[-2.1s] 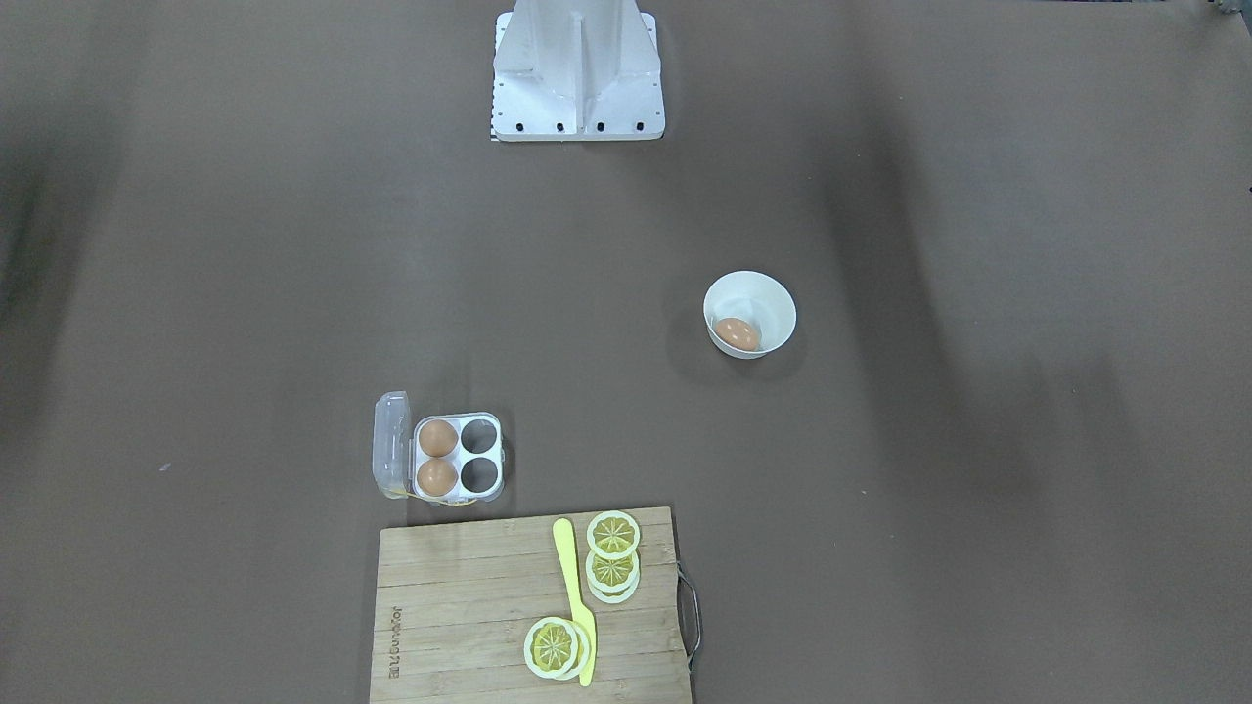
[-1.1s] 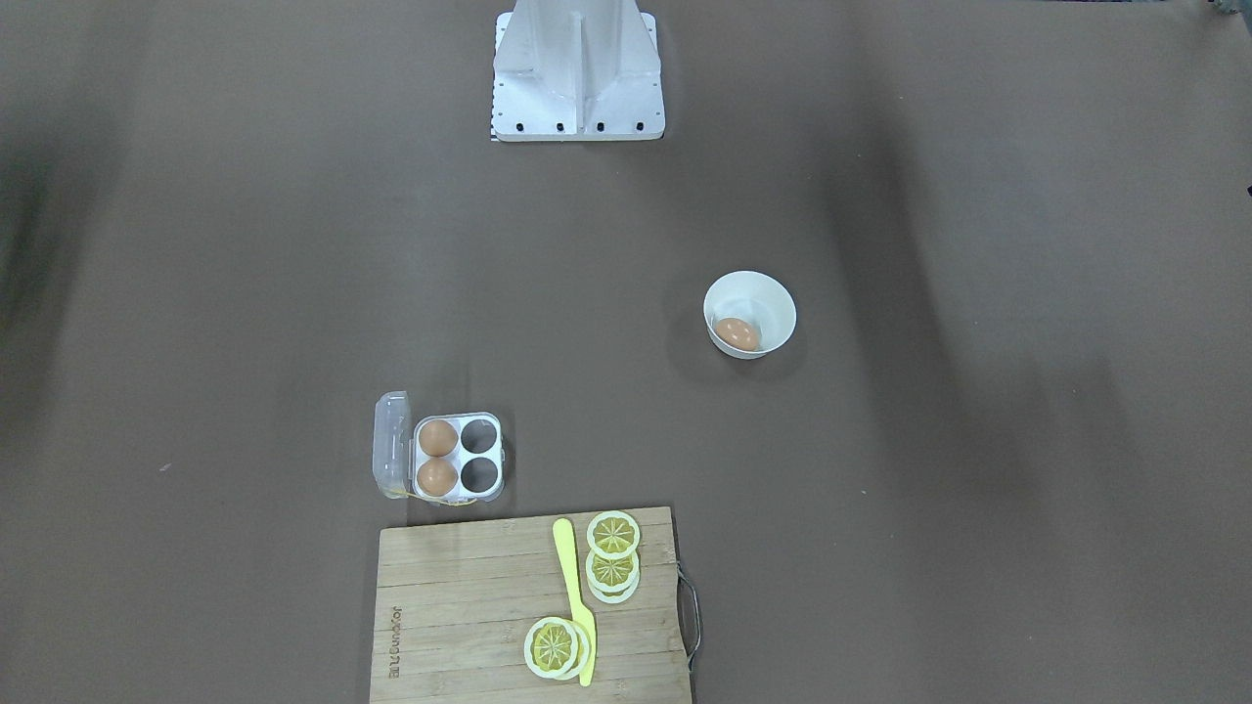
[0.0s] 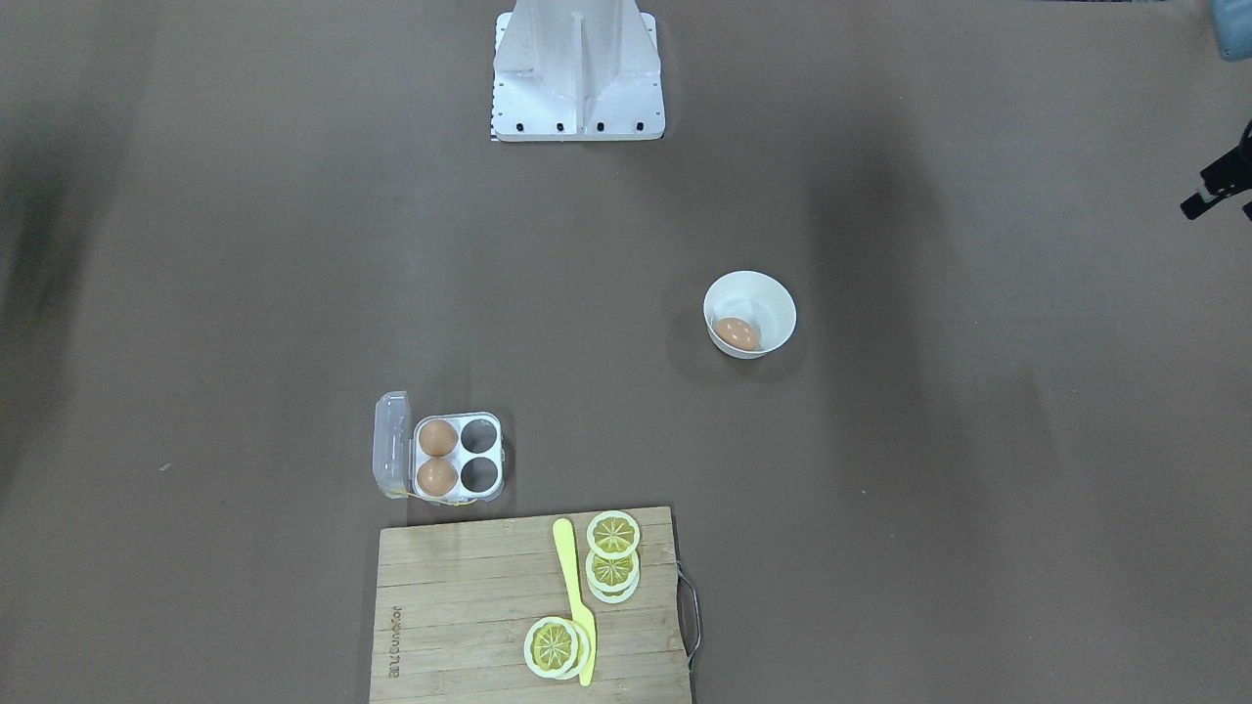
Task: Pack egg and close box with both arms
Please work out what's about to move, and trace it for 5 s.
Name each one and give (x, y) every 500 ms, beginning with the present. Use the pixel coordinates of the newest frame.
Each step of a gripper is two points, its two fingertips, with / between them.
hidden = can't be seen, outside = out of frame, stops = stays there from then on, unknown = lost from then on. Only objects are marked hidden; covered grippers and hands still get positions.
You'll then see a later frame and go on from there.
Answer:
robot's left gripper: (1244, 217)/(1187, 215) (1058, 246)/(1010, 261) (857, 275)/(811, 307) (774, 283)/(734, 310) (766, 292)/(732, 312) (760, 305)/(725, 323) (756, 308)/(722, 326) (751, 314)/(718, 332) (750, 316)/(719, 332) stops

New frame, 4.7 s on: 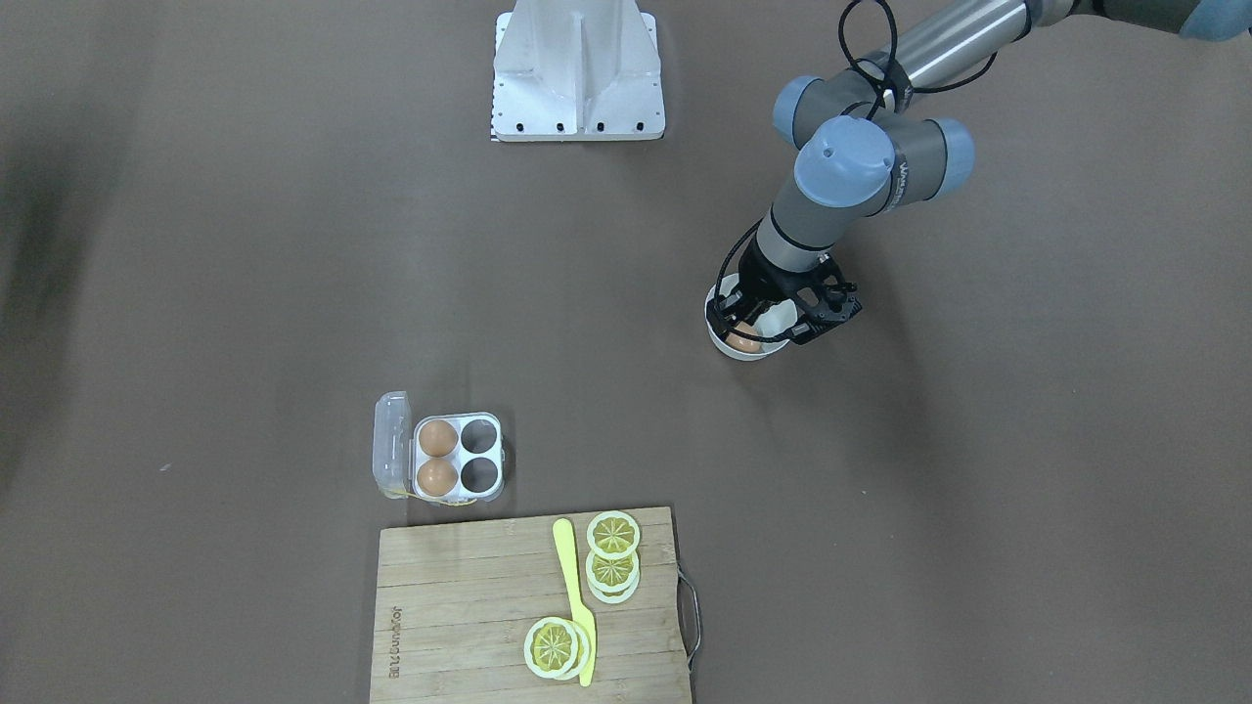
brown egg: (743, 338) (738, 329) (699, 363) (656, 401) (609, 418) (560, 426) (516, 431) (487, 426) (463, 421) (476, 433) (480, 436)
robot's left gripper: (743, 323)/(719, 335) (741, 313)/(716, 324) (730, 317)/(703, 325) (682, 372)/(648, 371) (618, 442)/(582, 435) (567, 450)/(531, 437) (533, 428)/(499, 413) (508, 427)/(475, 412) (483, 424)/(452, 406) (499, 440)/(469, 423) (503, 442)/(474, 424)

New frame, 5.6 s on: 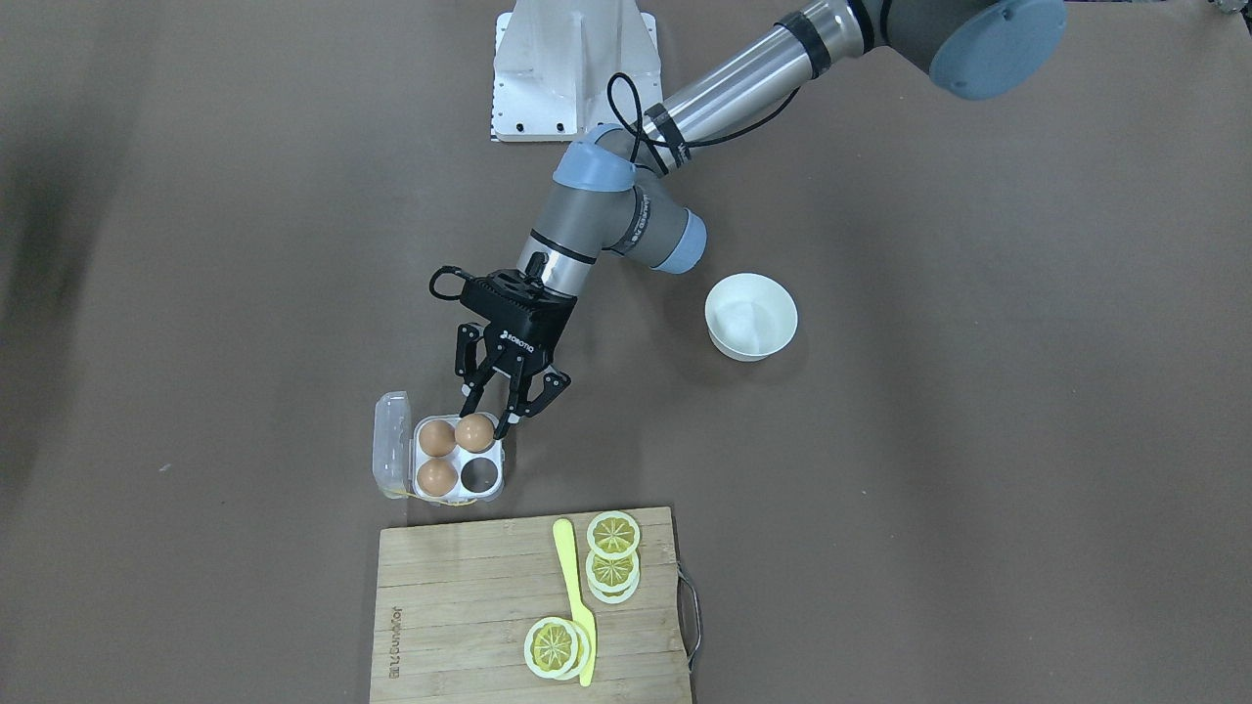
robot's left gripper: (494, 436)/(465, 418) (489, 434)/(459, 415) (490, 434)/(441, 400) (612, 485)/(562, 452) (970, 486)/(917, 467) (1241, 411)/(1181, 405) outside/(1239, 366) outside outside outside outside/(1229, 257)
robot's right gripper: outside outside outside outside outside (41, 427)/outside (268, 456)/(210, 456) (374, 456)/(372, 456) (446, 440)/(446, 440) (288, 423)/(288, 423) outside

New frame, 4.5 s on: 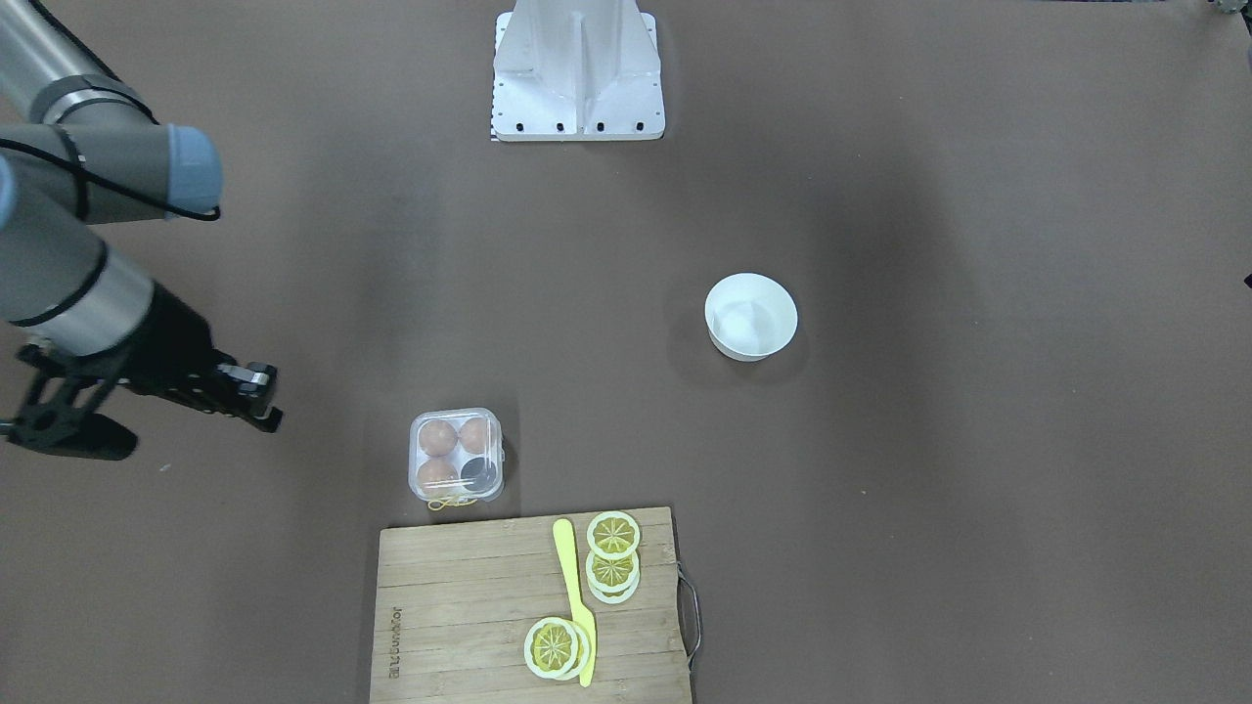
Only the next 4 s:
robot's left gripper: outside outside/(1227, 254) outside/(1211, 230) outside outside outside outside outside outside
robot's right gripper: (272, 423)/(272, 423) outside outside outside outside outside outside stops

